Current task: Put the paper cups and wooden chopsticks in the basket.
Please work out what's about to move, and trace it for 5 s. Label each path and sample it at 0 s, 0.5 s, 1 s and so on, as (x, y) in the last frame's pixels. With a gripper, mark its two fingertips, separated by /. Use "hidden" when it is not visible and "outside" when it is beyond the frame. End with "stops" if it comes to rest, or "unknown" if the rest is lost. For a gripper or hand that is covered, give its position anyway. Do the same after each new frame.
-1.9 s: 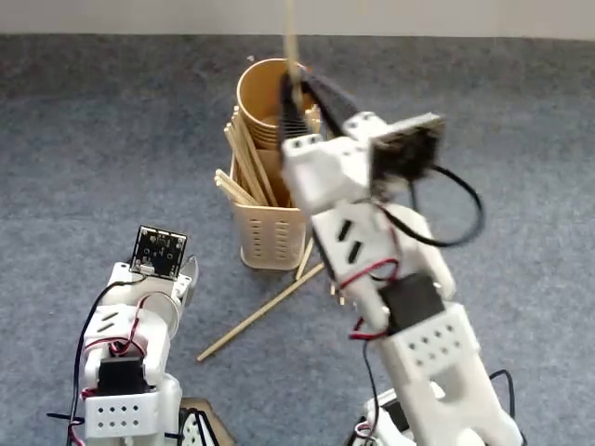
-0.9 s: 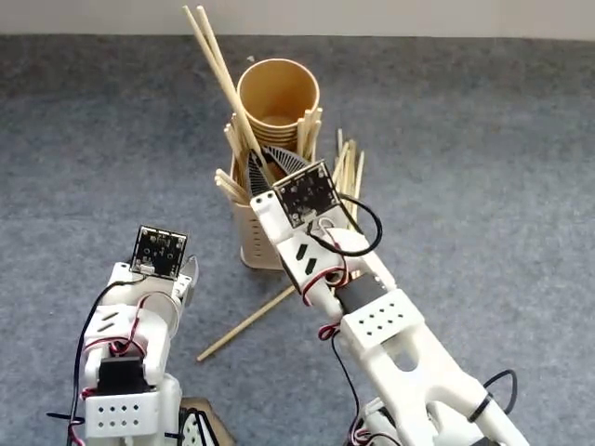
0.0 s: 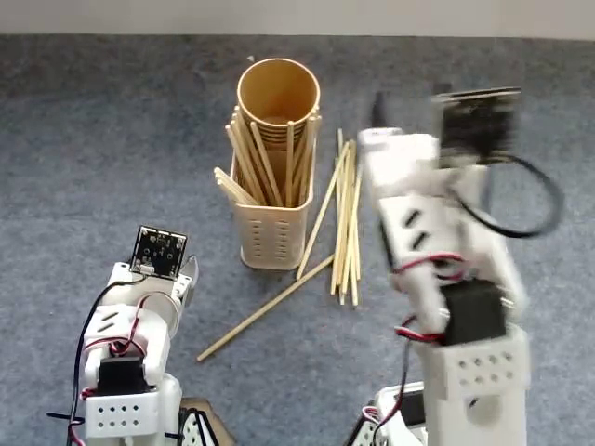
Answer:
wooden chopstick: (354, 221) (354, 221) (354, 221) (365, 222) (374, 223) (381, 221) (384, 220) (385, 220) (395, 197) (418, 86) (345, 47)
wooden chopstick: (344, 218) (344, 218) (344, 218) (347, 217) (350, 216) (354, 215) (359, 214) (359, 215) (369, 199) (408, 87) (342, 47)
wooden chopstick: (352, 223) (352, 223) (352, 223) (360, 222) (367, 221) (374, 222) (376, 227) (375, 227) (373, 227) (371, 227) hidden
wooden chopstick: (355, 211) (355, 211) (355, 211) (361, 213) (368, 216) (377, 218) (380, 218) (381, 218) (381, 219) (369, 221) hidden
right gripper: (379, 94)/(441, 85) (361, 190)/(395, 189) (351, 216)/(381, 212) (358, 219)/(385, 216) (365, 221)/(390, 219) (371, 216)/(398, 216) (375, 207)/(404, 207) (375, 218)/(398, 216) (386, 200)/(398, 200) (408, 105)/(422, 105) (334, 65)/(352, 62)

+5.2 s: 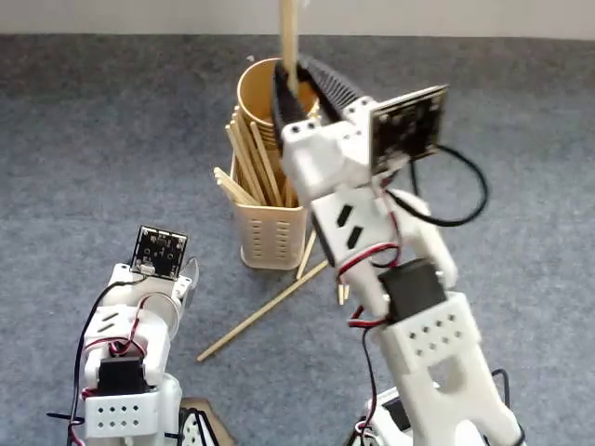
wooden chopstick: (290, 51) (289, 107) (298, 137) (298, 164) stops
wooden chopstick: (287, 51) (287, 111) (252, 163) (255, 164) stops
wooden chopstick: hidden hidden hidden (370, 227) (362, 214) (331, 151) (300, 89) (285, 67) (294, 105) (304, 144) (308, 160)
wooden chopstick: hidden hidden hidden (364, 222) (359, 222) (350, 219) (340, 217) (335, 215) stops
right gripper: (280, 63)/(298, 59) (280, 133)/(299, 125) (303, 118)/(359, 106) (366, 167)/(402, 165) (351, 210)/(368, 207) (321, 159)/(337, 156) (291, 109)/(305, 105) (283, 100)/(297, 96) (308, 156)/(322, 151) (333, 211)/(348, 207) (340, 231)/(357, 226)

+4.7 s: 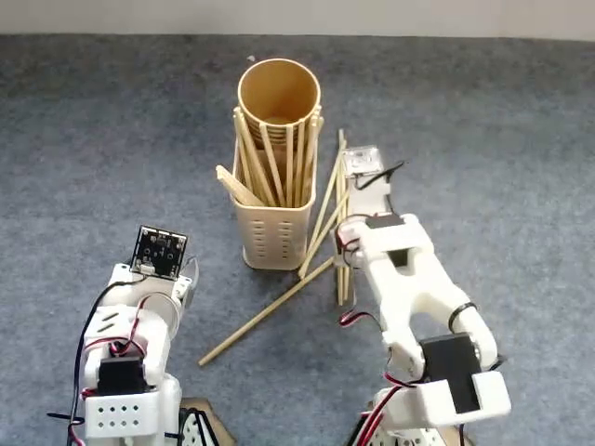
wooden chopstick: (345, 225) (342, 223) (339, 221) (356, 220) (373, 219) (379, 219) (366, 205) (339, 127) (311, 48) (294, 70) (279, 117)
wooden chopstick: (343, 198) (342, 198) (340, 198) (352, 194) (363, 191) (368, 190) (358, 178) (333, 112) (307, 46) (303, 70) (303, 117)
wooden chopstick: (339, 230) (337, 229) (336, 229) (343, 227) (351, 225) stops
wooden chopstick: (336, 215) (330, 211) (324, 208) stops
right gripper: (343, 233)/(358, 229) (338, 229)/(357, 224) (334, 226)/(356, 220) (353, 228)/(376, 224) (372, 231)/(395, 228) (375, 228)/(397, 226) (355, 206)/(372, 202) (329, 132)/(345, 128) (303, 58)/(318, 55) (321, 84)/(344, 81) (351, 135)/(383, 133)

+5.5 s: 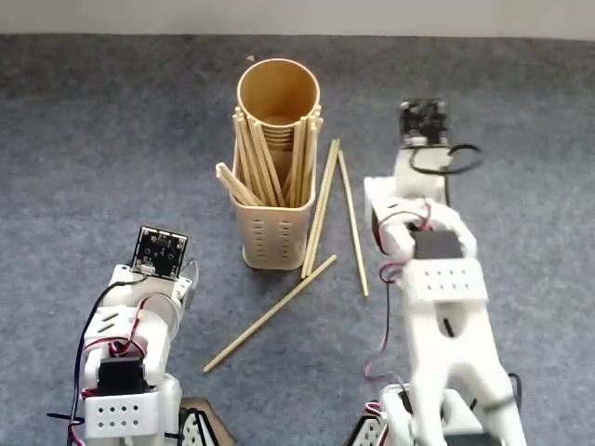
wooden chopstick: (295, 167) (295, 167) (295, 167) (295, 167) (295, 167) (284, 168) (279, 168) (283, 167) (284, 167) (277, 167) (282, 163)
wooden chopstick: (264, 164) (264, 164) (264, 164) (264, 164) (264, 164) (257, 164) (255, 166) (260, 169) (261, 170) (255, 176) (246, 180)
wooden chopstick: (304, 164) (304, 164) (304, 164) (304, 164) (304, 164) (297, 164) (295, 161) (297, 156) stops
wooden chopstick: (353, 224) (361, 174) (369, 123) (331, 70) (284, 74) (266, 135) (257, 170) (257, 181) (257, 186) (250, 187) (238, 184)
left gripper: (194, 260)/(187, 260) (194, 260)/(187, 260) (194, 260)/(187, 260) (194, 260)/(187, 260) (194, 260)/(187, 260) (192, 258)/(185, 258) (203, 226)/(188, 223) (224, 174)/(197, 167) (257, 165)/(216, 149) (249, 170)/(225, 160) (242, 167)/(232, 163)
right gripper: (381, 186)/(423, 184) (377, 173)/(407, 172) (373, 161)/(390, 160) (326, 111)/(337, 108) (278, 116)/(295, 107) (281, 117)/(334, 98) (311, 146)/(366, 128) (353, 226)/(375, 221) (370, 254)/(378, 254) stops

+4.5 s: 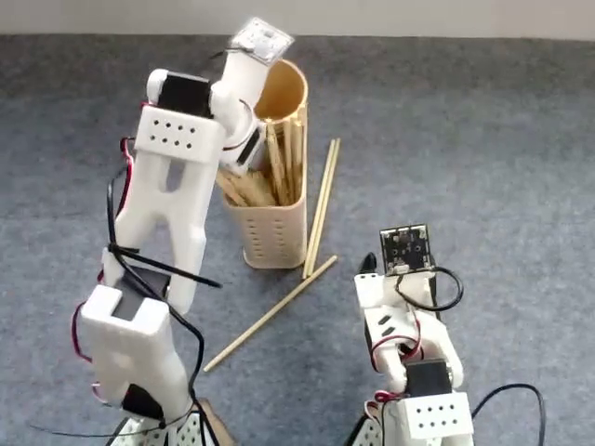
beige plastic basket: (269, 196) (268, 191) (234, 180) (209, 171) (218, 176) stops
stack of paper cups: (267, 107) (276, 104) (224, 94) (189, 87) (213, 89) stops
wooden chopstick: (264, 168) (263, 167) (223, 152) (194, 141) (208, 147) stops
wooden chopstick: (277, 167) (282, 163) (235, 148) (204, 138) (227, 141) stops
wooden chopstick: (290, 163) (291, 161) (244, 144) (212, 132) (235, 138) stops
wooden chopstick: (253, 169) (251, 170) (213, 161) (185, 153) (195, 151) stops
wooden chopstick: (297, 160) (297, 158) (249, 142) (216, 131) (237, 139) stops
wooden chopstick: (255, 176) (246, 180) (204, 171) (173, 162) (185, 158) stops
wooden chopstick: (294, 156) (295, 154) (247, 139) (215, 129) (236, 136) stops
wooden chopstick: (250, 187) (238, 184) (196, 176) (165, 169) (178, 166) stops
left gripper: (249, 170)/(225, 160) (242, 167)/(232, 163) (198, 157)/(187, 153) (160, 141)/(141, 137) (138, 121)/(92, 114) (94, 171)/(62, 170) (103, 216)/(87, 218) (114, 233)/(105, 236) (118, 234)/(109, 237) stops
right gripper: (370, 254)/(378, 254) (370, 254)/(378, 254) (370, 254)/(378, 254) (370, 254)/(378, 254) (371, 251)/(381, 251) (374, 236)/(397, 235) (337, 215)/(369, 209) (316, 211)/(346, 203) (310, 218)/(333, 212) (309, 220)/(319, 216) (321, 200)/(331, 197)

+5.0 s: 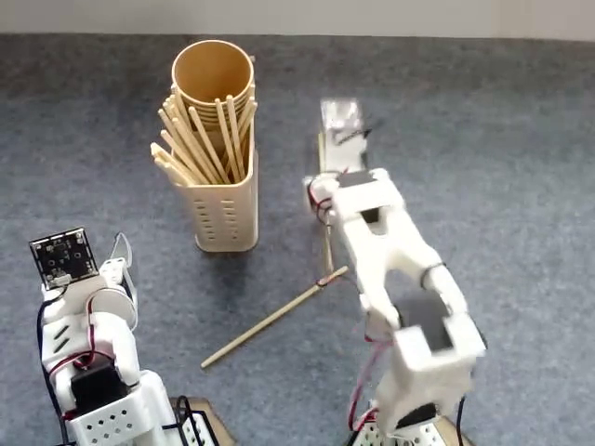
wooden chopstick: (210, 147) (210, 147) (210, 147) (210, 146) (210, 145) (210, 145) (210, 145) (210, 145) (206, 144) (200, 143) (193, 143)
wooden chopstick: (196, 151) (196, 151) (196, 151) (196, 151) (196, 151) (196, 151) (196, 151) (196, 151) (193, 150) (189, 149) (184, 147)
wooden chopstick: (324, 203) (297, 37) (242, 59) (198, 90) (197, 148) (200, 148) (200, 148) (200, 148) (197, 147) (192, 145) (188, 144)
wooden chopstick: (326, 203) (300, 37) (244, 60) (198, 93) (191, 149) (192, 149) (192, 149) (192, 149) (190, 148) (186, 147) (181, 145)
wooden chopstick: (274, 317) (274, 316) (274, 316) (274, 316) (274, 316) (274, 316) (274, 315) (271, 302) (261, 250) (246, 179) (232, 107)
left gripper: (121, 234)/(113, 237) (136, 239)/(127, 241) (137, 240)/(128, 242) (137, 241)/(129, 243) (133, 243)/(125, 244) (125, 244)/(117, 246) stops
right gripper: (321, 200)/(331, 197) (291, 58)/(305, 52) (243, 89)/(256, 84) (207, 118)/(224, 108) (228, 164)/(266, 133) (284, 284)/(306, 254) (289, 314)/(297, 293) (284, 306)/(287, 295) (269, 267)/(274, 259) (247, 211)/(256, 205) (225, 155)/(238, 151)

